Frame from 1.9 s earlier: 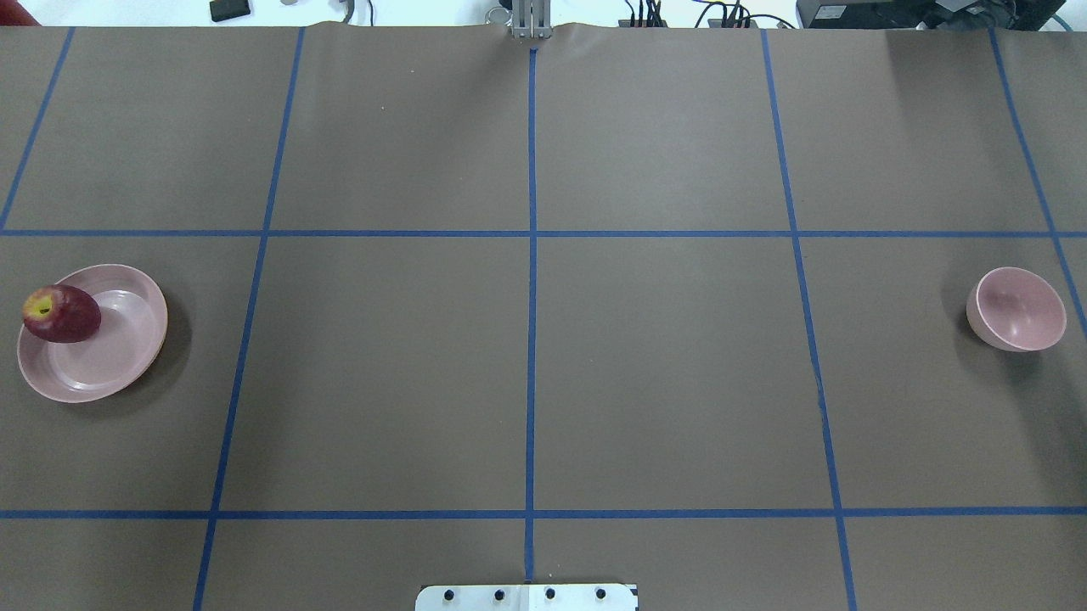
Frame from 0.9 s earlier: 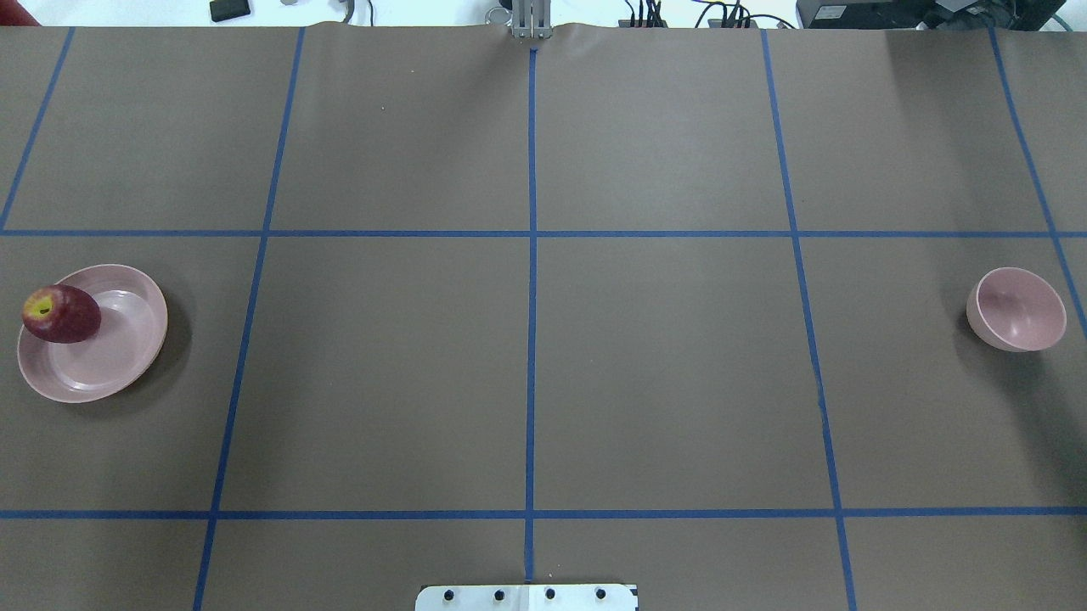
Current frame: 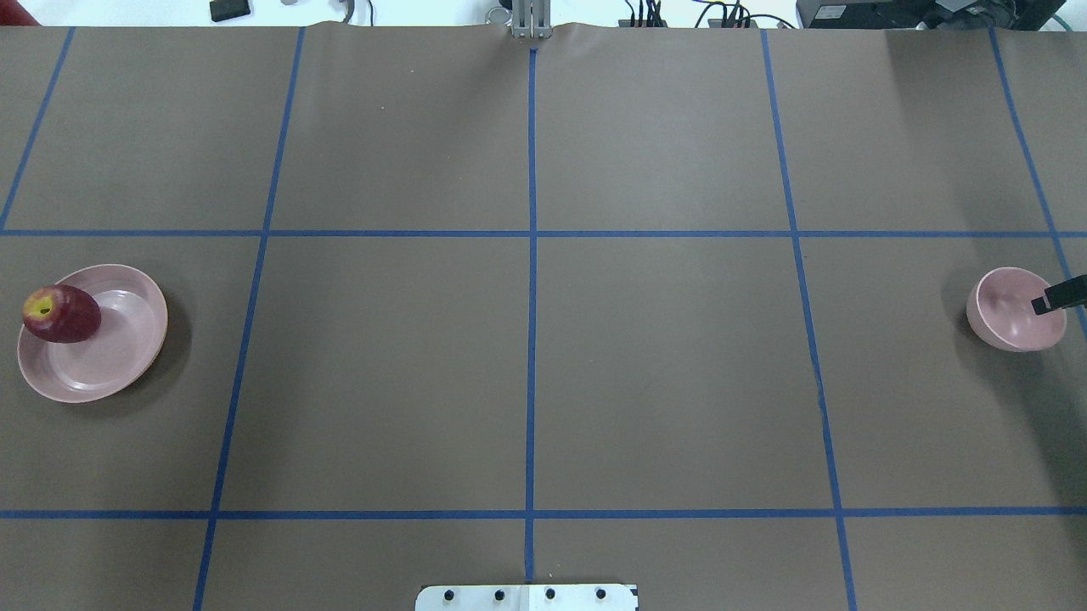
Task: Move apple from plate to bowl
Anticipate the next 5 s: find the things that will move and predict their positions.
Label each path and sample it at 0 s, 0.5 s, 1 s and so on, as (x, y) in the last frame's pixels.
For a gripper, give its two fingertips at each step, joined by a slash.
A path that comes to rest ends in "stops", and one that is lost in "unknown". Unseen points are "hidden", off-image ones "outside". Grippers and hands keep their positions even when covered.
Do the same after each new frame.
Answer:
pink bowl: (1016, 309) (998, 299) (981, 290) (848, 235) (683, 263) (594, 286) (556, 302) (528, 314) stops
robot's right gripper: (1034, 311)/(1077, 305) (1048, 320)/(1056, 319) (1017, 293)/(1019, 293) (885, 244)/(887, 244) (699, 278)/(701, 279) (607, 303)/(610, 304) (578, 322)/(581, 323) (567, 322)/(570, 323) (554, 316)/(575, 320) (574, 235)/(640, 251) (758, 142)/(825, 147)

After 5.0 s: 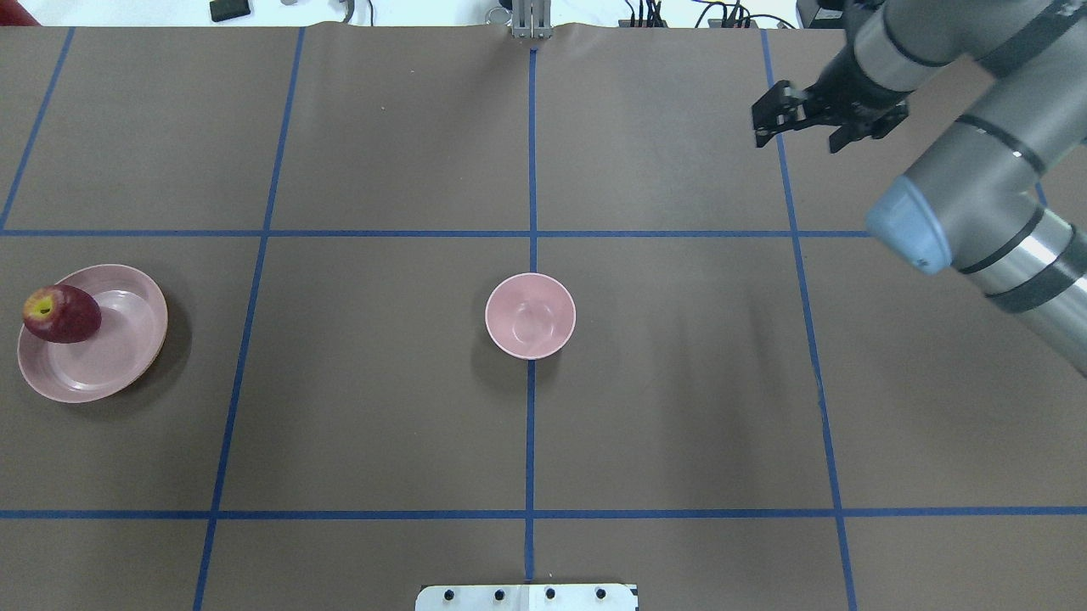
red apple: (61, 314) (61, 314) (61, 314) (62, 315) (64, 315) (67, 319) (72, 319) (80, 311) (222, 264) (371, 244) (497, 274)
robot's left gripper: outside outside outside outside/(57, 291) (41, 291)/(98, 297) (53, 308)/(109, 315) (61, 315)/(114, 323) (75, 303)/(120, 312) (167, 221)/(223, 226) (362, 244)/(421, 241) (478, 275)/(535, 269)
robot's right gripper: (752, 144)/(819, 149) (974, 141)/(1036, 132) outside outside outside outside outside outside outside outside outside

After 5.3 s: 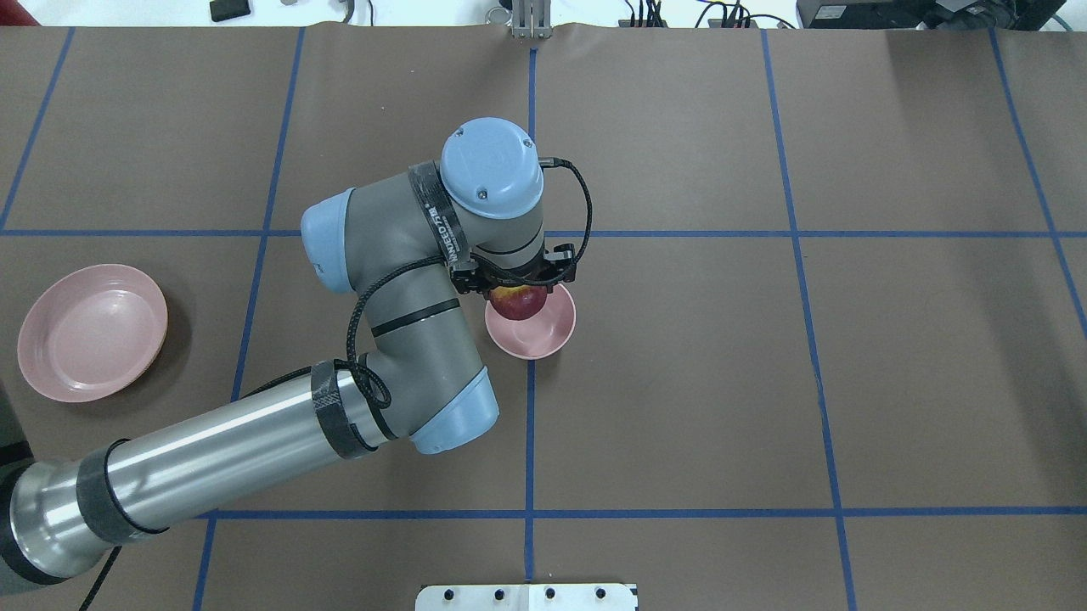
red apple: (518, 292) (522, 310) stops
robot's left gripper: (492, 292)/(547, 287) (496, 309)/(550, 305) (504, 312)/(557, 308) (504, 307)/(563, 303) (493, 300)/(558, 296) (363, 260)/(430, 268) (126, 194)/(191, 217) outside outside outside outside

